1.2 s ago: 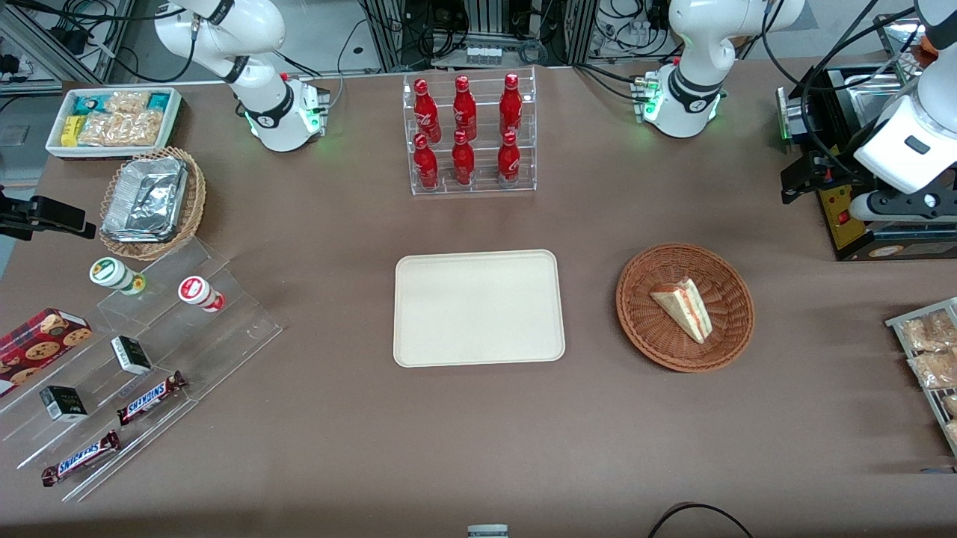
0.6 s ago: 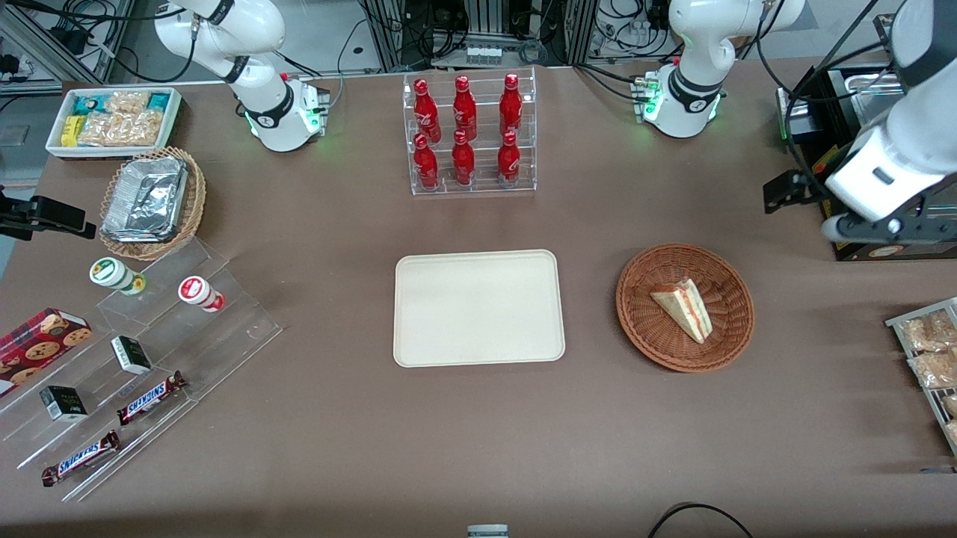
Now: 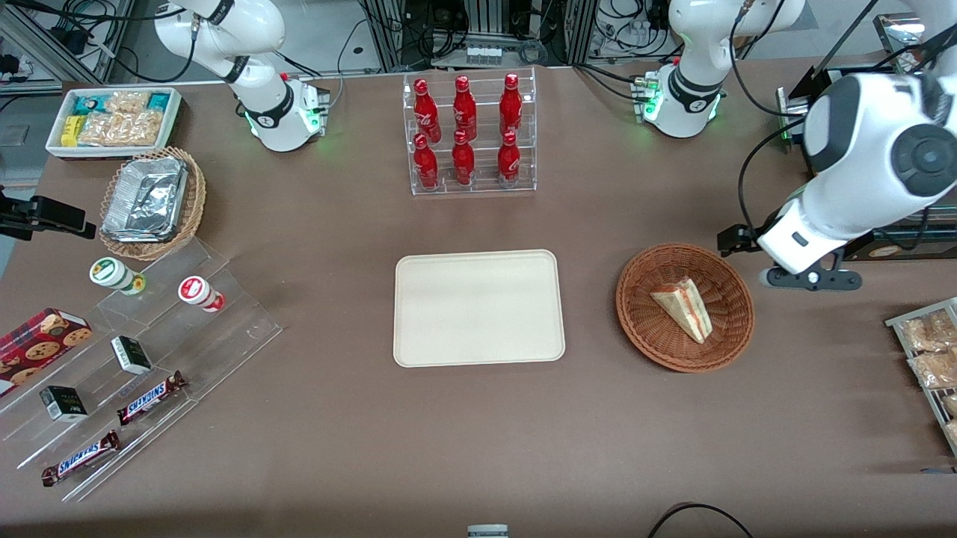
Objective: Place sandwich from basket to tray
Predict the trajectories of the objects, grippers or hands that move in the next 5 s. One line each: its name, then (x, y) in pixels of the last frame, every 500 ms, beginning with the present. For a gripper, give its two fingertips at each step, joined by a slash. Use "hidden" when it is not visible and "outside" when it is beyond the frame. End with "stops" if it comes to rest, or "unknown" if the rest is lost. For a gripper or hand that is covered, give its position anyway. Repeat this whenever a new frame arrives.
triangular sandwich: (683, 309) (683, 309) (683, 309) (683, 309) (683, 309) (683, 309) (683, 309) (654, 318) (600, 328) (551, 322) (508, 312)
gripper: (724, 253)/(775, 255) (703, 273)/(749, 272) (692, 287)/(728, 269) (683, 297)/(707, 269) (675, 302)/(698, 273) (668, 311)/(687, 287) (674, 299)/(683, 290) (676, 299)/(683, 294) (596, 310)/(604, 308) (514, 299)/(522, 297) (474, 294)/(482, 292)

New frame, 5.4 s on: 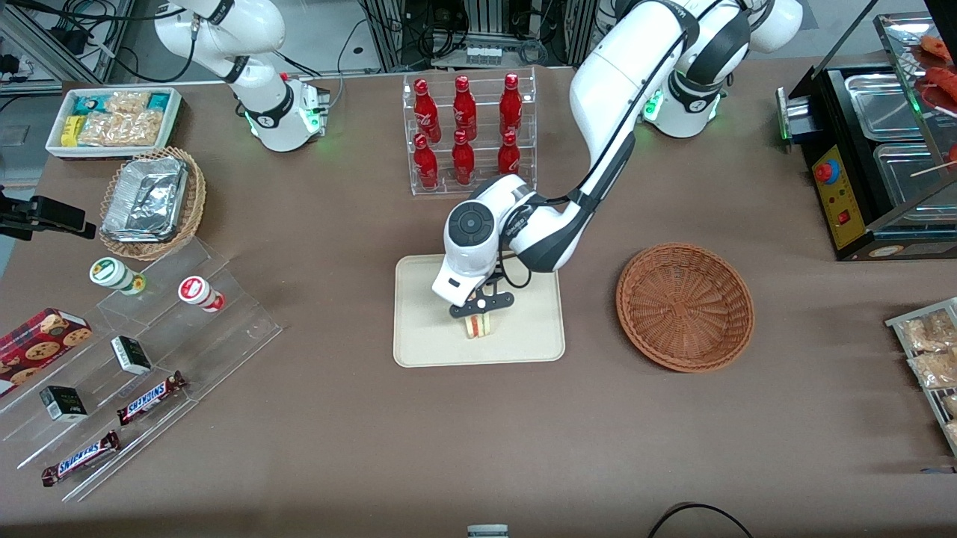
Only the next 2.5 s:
gripper: (469, 290)/(476, 289) (465, 293)/(484, 288) (448, 293)/(489, 283) (473, 277)/(521, 270) (562, 303)/(611, 301) (653, 299)/(707, 303)

